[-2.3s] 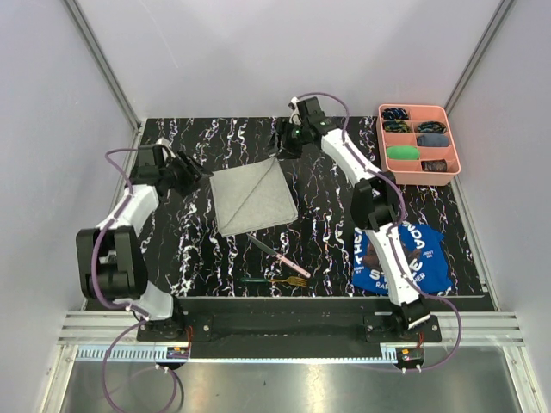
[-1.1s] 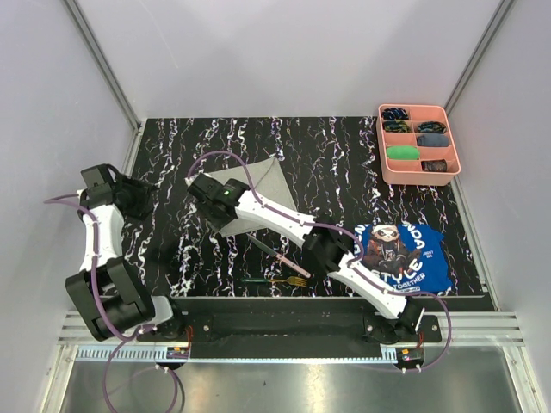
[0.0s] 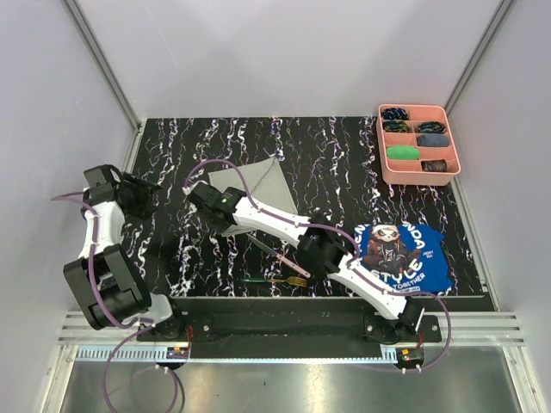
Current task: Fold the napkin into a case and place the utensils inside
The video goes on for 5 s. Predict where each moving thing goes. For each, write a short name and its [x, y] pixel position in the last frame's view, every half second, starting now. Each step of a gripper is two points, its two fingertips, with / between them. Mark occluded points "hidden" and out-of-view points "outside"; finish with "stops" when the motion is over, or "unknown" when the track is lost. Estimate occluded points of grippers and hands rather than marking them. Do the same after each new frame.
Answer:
grey cloth napkin: [253, 197] [255, 196] [257, 194] [257, 194] [256, 194] [245, 194] [211, 210] [173, 229] [191, 219] [206, 209] [212, 212]
robot's left gripper: [157, 205]/[162, 188] [187, 204]/[192, 185] [204, 196]/[209, 178] [209, 192]/[214, 176] [214, 190]/[218, 179] [213, 177]/[213, 177] [169, 184]/[169, 184] [133, 185]/[133, 185] [182, 177]/[182, 177] [209, 162]/[211, 160] [206, 146]/[217, 136]
robot's right gripper: [223, 228]/[224, 227] [230, 224]/[230, 224] [228, 208]/[228, 208] [228, 211]/[228, 211] [229, 205]/[229, 205] [226, 206]/[226, 206] [192, 229]/[192, 229] [158, 237]/[158, 237] [208, 210]/[208, 210] [240, 204]/[240, 204] [262, 200]/[275, 200]

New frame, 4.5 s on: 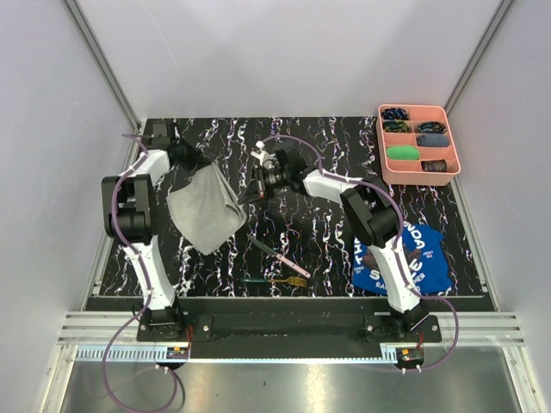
grey cloth napkin: [206, 209] [213, 212] [213, 212] [222, 212] [223, 213] [223, 213] [223, 213] [224, 212] [228, 209] stops
robot's left gripper: [209, 162]/[211, 159] [206, 146]/[217, 136] [212, 190]/[221, 179] [223, 184]/[232, 175] [206, 188]/[213, 181] [207, 197]/[214, 190] [208, 196]/[215, 189] [200, 197]/[206, 190] [194, 200]/[202, 188] [184, 190]/[193, 176] [181, 198]/[188, 187]
robot's right gripper: [240, 204]/[240, 204] [262, 200]/[275, 200] [250, 210]/[265, 209] [267, 218]/[268, 218] [247, 182]/[260, 179] [236, 176]/[245, 175] [234, 175]/[239, 174] [236, 173]/[236, 173] [247, 171]/[248, 171] [250, 168]/[258, 169] [248, 172]/[253, 173]

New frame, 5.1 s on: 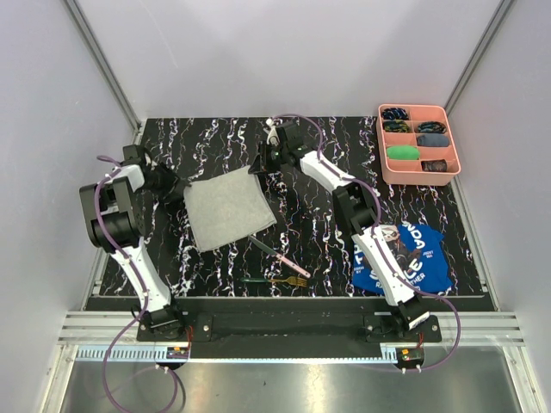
grey cloth napkin: [229, 208] [229, 207] [228, 203] [230, 202] [232, 201] [232, 201] [232, 201] [237, 197] stops
robot's left gripper: [182, 196]/[189, 185] [187, 190]/[187, 189] [173, 183]/[183, 171] [192, 187]/[199, 179] [195, 189]/[201, 181] [197, 189]/[204, 180] [200, 191]/[207, 182] [196, 191]/[202, 181] [167, 198]/[170, 185] [162, 205]/[164, 192] [164, 206]/[166, 193]
robot's right gripper: [250, 173]/[252, 173] [253, 173]/[253, 173] [250, 169]/[257, 170] [259, 174]/[261, 174] [257, 169]/[269, 169] [262, 192]/[279, 194] [272, 210]/[272, 210] [277, 189]/[294, 187] [222, 209]/[236, 201] [220, 231]/[229, 224] [214, 237]/[226, 227]

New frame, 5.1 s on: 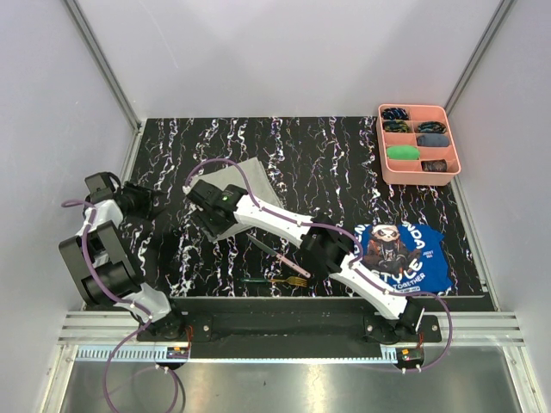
grey cloth napkin: [238, 199] [238, 199] [238, 198] [240, 196] [242, 193] [244, 192] [246, 191] [245, 190] [245, 190] [240, 193] [249, 191]
robot's left gripper: [164, 206]/[166, 193] [165, 206]/[166, 194] [165, 206]/[167, 194] [167, 206]/[169, 188] [176, 206]/[179, 186] [194, 196]/[199, 177] [194, 195]/[199, 179] [199, 192]/[205, 179] [201, 188]/[202, 185] [201, 183]/[201, 183] [215, 174]/[215, 174]
robot's right gripper: [213, 238]/[226, 227] [216, 234]/[229, 221] [206, 240]/[218, 228] [213, 243]/[222, 234] [220, 230]/[220, 230] [230, 212]/[230, 212] [233, 205]/[233, 205] [234, 202]/[234, 202] [236, 205]/[236, 205] [245, 225]/[245, 225] [256, 223]/[256, 223]

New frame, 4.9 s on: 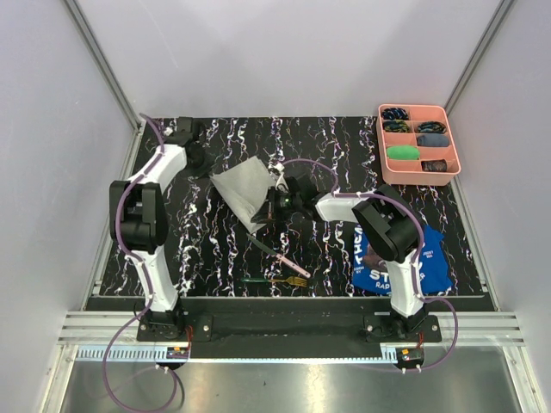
grey cloth napkin: [247, 191] [253, 190] [255, 191] [255, 192] [256, 193] [256, 193] [260, 193] [263, 193] [264, 194] [267, 194] [269, 194]
robot's left gripper: [209, 174]/[209, 174] [219, 177]/[220, 177] [220, 176]/[220, 176] [218, 167]/[218, 167] [218, 167]/[218, 167] [218, 167]/[218, 167] [231, 164]/[231, 164] [237, 164]/[237, 164] [239, 164]/[239, 164] [251, 165]/[252, 165] [260, 168]/[261, 168]
robot's right gripper: [254, 222]/[254, 222] [262, 225]/[262, 225] [264, 224]/[264, 224] [259, 213]/[269, 215] [249, 177]/[251, 177] [243, 183]/[243, 183] [243, 186]/[243, 186] [249, 185]/[249, 185] [262, 187]/[262, 187] [262, 187]/[262, 187] [267, 184]/[267, 184]

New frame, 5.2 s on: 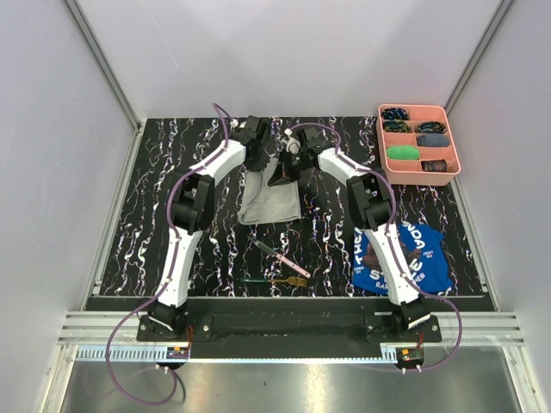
robot's left gripper: [260, 169]/[261, 169] [260, 169]/[272, 164] [256, 165]/[270, 158] [234, 194]/[248, 186] [243, 207]/[261, 204] [247, 213]/[255, 213] [250, 218]/[266, 218] [252, 216]/[269, 220] [249, 213]/[262, 218] [256, 217]/[256, 217] [256, 206]/[256, 206]
robot's right gripper: [270, 185]/[270, 185] [274, 184]/[275, 185] [273, 178]/[276, 180] [267, 180]/[274, 183] [261, 185]/[268, 188] [262, 186]/[268, 189] [262, 186]/[268, 189] [262, 187]/[268, 190] [263, 187]/[268, 190] [265, 189]/[271, 192] [277, 202]/[277, 202]

